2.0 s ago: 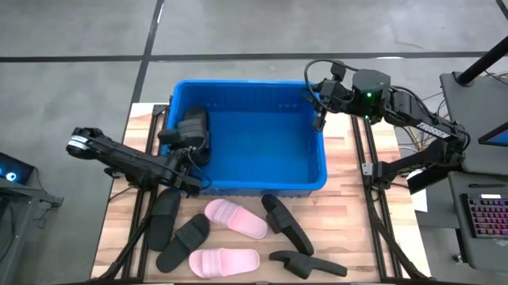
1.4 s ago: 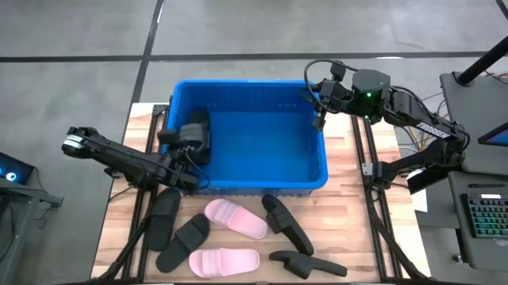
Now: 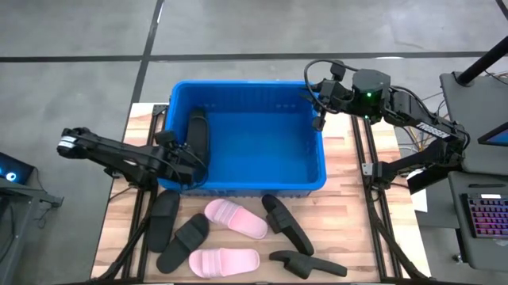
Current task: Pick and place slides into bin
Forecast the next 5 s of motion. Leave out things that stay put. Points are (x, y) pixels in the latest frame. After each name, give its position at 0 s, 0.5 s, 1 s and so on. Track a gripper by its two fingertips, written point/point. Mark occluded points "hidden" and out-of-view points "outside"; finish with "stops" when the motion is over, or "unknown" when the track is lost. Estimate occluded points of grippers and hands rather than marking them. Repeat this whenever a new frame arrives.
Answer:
left gripper: (184, 149)/(190, 152) (182, 148)/(195, 158) (193, 136)/(208, 151) (224, 126)/(229, 141) (227, 121)/(232, 137) (223, 121)/(227, 136) (210, 124)/(213, 141) (198, 128)/(197, 145) (200, 133)/(200, 150) (202, 133)/(202, 151) (206, 133)/(206, 151)
right gripper: (302, 87)/(300, 96) (303, 88)/(302, 97) (304, 89)/(303, 98) (305, 92)/(304, 101) (312, 97)/(311, 105) (307, 117)/(307, 122) (280, 142)/(283, 147) (263, 174)/(266, 182) (289, 230)/(294, 238) (305, 249)/(310, 256) (306, 258)/(310, 269)

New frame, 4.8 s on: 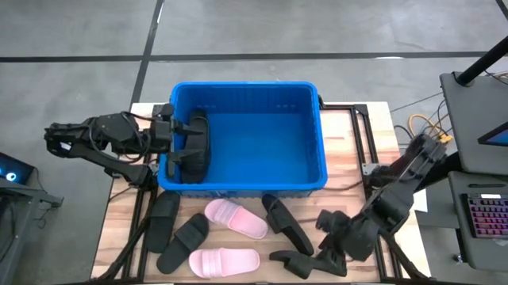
right gripper: (308, 260)/(313, 268) (304, 256)/(305, 270) (303, 254)/(302, 270) (301, 255)/(300, 271) stops

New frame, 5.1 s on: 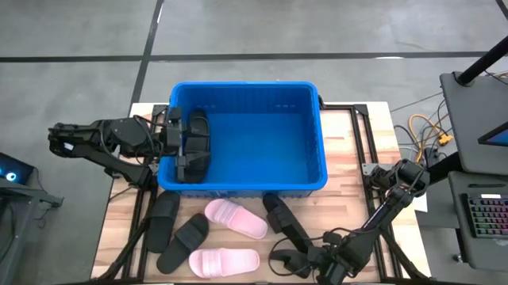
black slide sandal: (306, 264) (304, 267) (295, 259) (275, 235) (258, 201) (254, 135) (253, 120) (310, 190) (386, 220) (386, 213) (357, 184)
left gripper: (211, 135)/(210, 154) (212, 135)/(211, 154) (210, 132)/(209, 150) (204, 123)/(205, 141) (200, 115)/(202, 134) stops
right gripper: (299, 263)/(298, 268) (297, 266)/(296, 271) (290, 259)/(289, 264) (274, 237)/(274, 242) (263, 206)/(263, 211) (264, 148)/(263, 153) (262, 138)/(263, 142) (297, 196)/(301, 198) (331, 233)/(334, 226) (330, 227)/(333, 220) (313, 199)/(316, 195)

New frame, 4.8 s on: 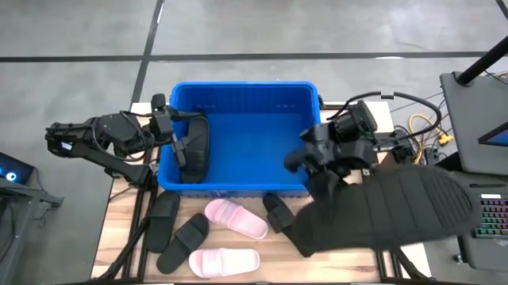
black slide sandal: (387, 209) (313, 145) (240, 82) (233, 110) (329, 169) (324, 157) (286, 125) (248, 93) (248, 90) stops
left gripper: (202, 114)/(205, 133) (202, 114)/(205, 133) (202, 114)/(205, 133) (200, 111)/(204, 130) (200, 108)/(204, 127) (204, 104)/(210, 121) (210, 99)/(217, 115) (215, 93)/(224, 108) (224, 94)/(232, 107) (234, 100)/(240, 112) (232, 96)/(238, 108)
right gripper: (329, 223)/(333, 217) (289, 162)/(290, 161) (248, 101)/(248, 106) (240, 120)/(240, 125) (301, 175)/(305, 173) (298, 163)/(301, 161) (275, 132)/(276, 133) (252, 101)/(250, 105) (253, 98)/(250, 102) stops

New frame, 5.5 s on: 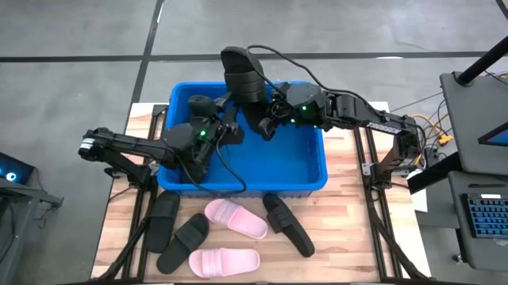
black slide sandal: (247, 88) (246, 91) (247, 93) (245, 94) (233, 90) (221, 88) (223, 90) (231, 96) (237, 103) (235, 112) (233, 120)
left gripper: (232, 91)/(238, 104) (231, 91)/(236, 101) (233, 91)/(235, 97) (231, 90)/(233, 94) (219, 83)/(221, 87) (204, 75)/(207, 79) (207, 76)/(210, 80) (216, 80)/(218, 84) (223, 85)/(225, 90) (222, 96)/(224, 100) (222, 107)/(224, 111)
right gripper: (253, 97)/(251, 101) (252, 100)/(250, 104) (254, 102)/(251, 107) (257, 107)/(255, 116) (269, 102)/(265, 115) (290, 90)/(282, 101) (297, 88)/(289, 99) (296, 93)/(287, 103) (295, 97)/(286, 106) (300, 94)/(291, 104) (305, 92)/(296, 101)

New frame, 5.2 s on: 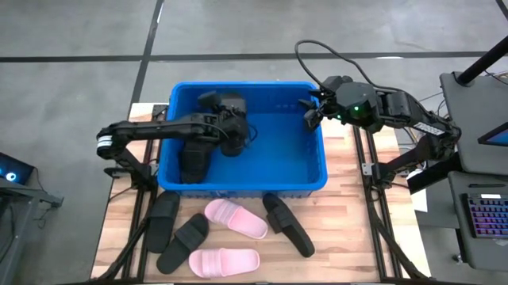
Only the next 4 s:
black slide sandal: (232, 123) (228, 134) (226, 128) (225, 128) (223, 131) stops
left gripper: (221, 112)/(224, 115) (217, 124)/(219, 127) (215, 121)/(217, 124) (214, 122)/(216, 125) (212, 124)/(215, 127) (210, 126)/(214, 129) stops

